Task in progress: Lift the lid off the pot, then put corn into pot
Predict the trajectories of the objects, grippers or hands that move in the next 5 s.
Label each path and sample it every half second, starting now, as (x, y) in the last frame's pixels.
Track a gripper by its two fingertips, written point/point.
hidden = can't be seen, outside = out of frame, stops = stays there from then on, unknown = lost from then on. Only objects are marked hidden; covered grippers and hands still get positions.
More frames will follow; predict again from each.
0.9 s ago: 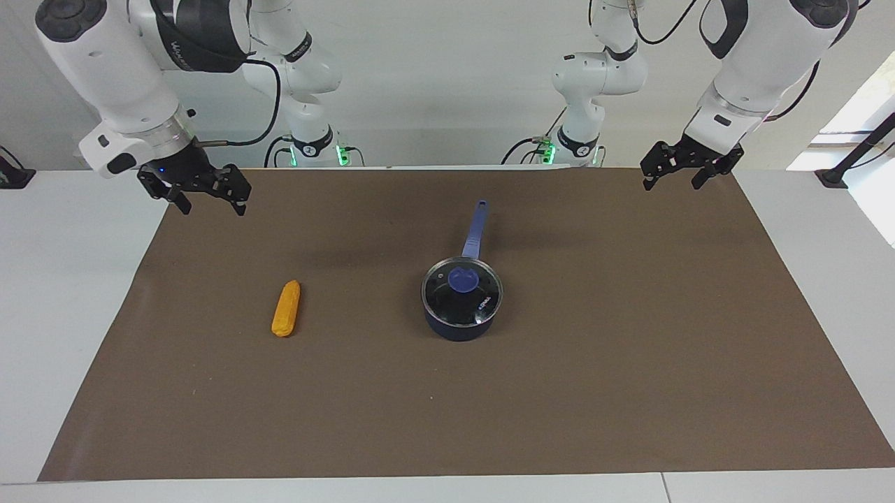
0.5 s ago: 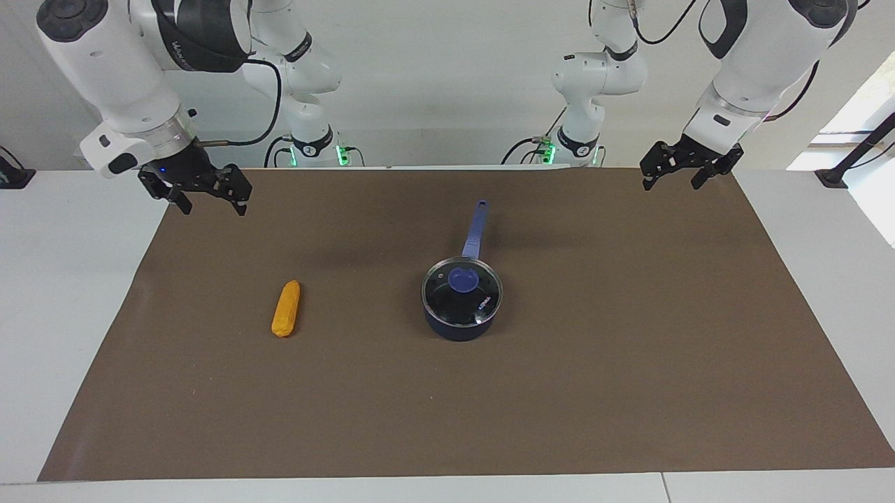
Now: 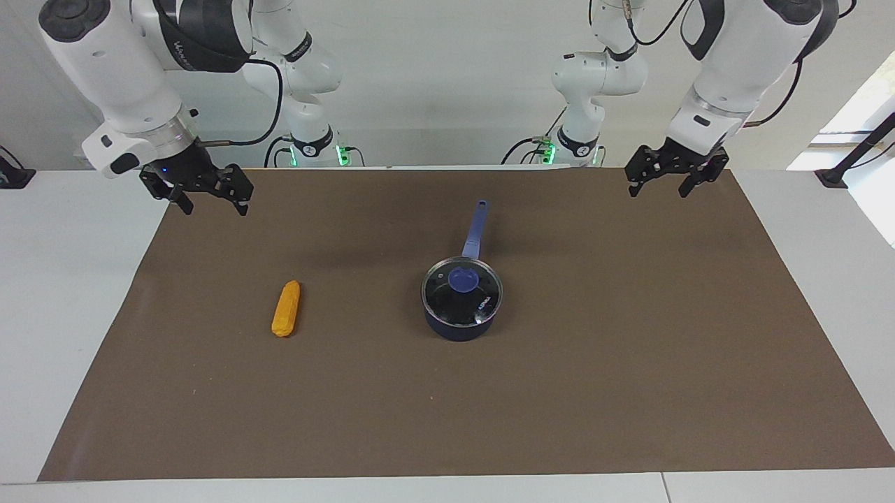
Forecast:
yellow corn cob: (287, 309) (287, 309) (287, 309) (287, 309) (287, 309) (287, 309) (284, 304) (290, 284) (307, 268) (322, 258) (386, 257)
glass lid with blue knob: (461, 291) (461, 291) (461, 291) (461, 291) (461, 291) (461, 291) (461, 291) (462, 290) (463, 290) (489, 282) (595, 277)
robot's left gripper: (635, 193)/(682, 193) (531, 241)/(575, 237) (471, 270)/(513, 265) (450, 280)/(492, 277) (446, 281)/(488, 278) (441, 281)/(482, 278) (443, 283)/(483, 280) (448, 285)/(477, 282) (448, 285)/(477, 282) (463, 271)/(492, 269) (584, 265)/(614, 260)
robot's right gripper: (192, 210)/(242, 212) (247, 257)/(294, 255) (269, 290)/(310, 288) (273, 306)/(311, 305) (274, 307)/(309, 306) (281, 310)/(297, 309) (279, 303)/(295, 303) (281, 271)/(299, 269) (306, 252)/(325, 250) (311, 251)/(330, 250) (378, 249)/(397, 248)

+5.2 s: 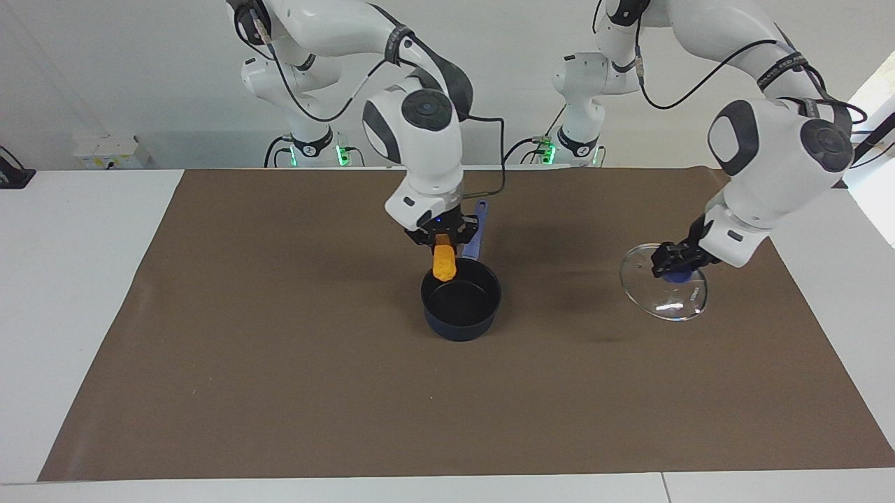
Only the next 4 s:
yellow corn cob: (443, 256) (460, 289) (454, 298) stops
glass lid with blue knob: (664, 282) (689, 292) (679, 297) stops
robot's left gripper: (658, 274)/(686, 270) (686, 286)/(711, 283) (669, 293)/(694, 292) (673, 293)/(710, 292) (687, 258)/(729, 257) (677, 199)/(720, 198) (659, 193)/(704, 191) stops
robot's right gripper: (435, 254)/(453, 253) (451, 285)/(467, 285) (445, 296)/(462, 296) (424, 278)/(466, 280) (285, 228)/(335, 233) (221, 203)/(272, 204) stops

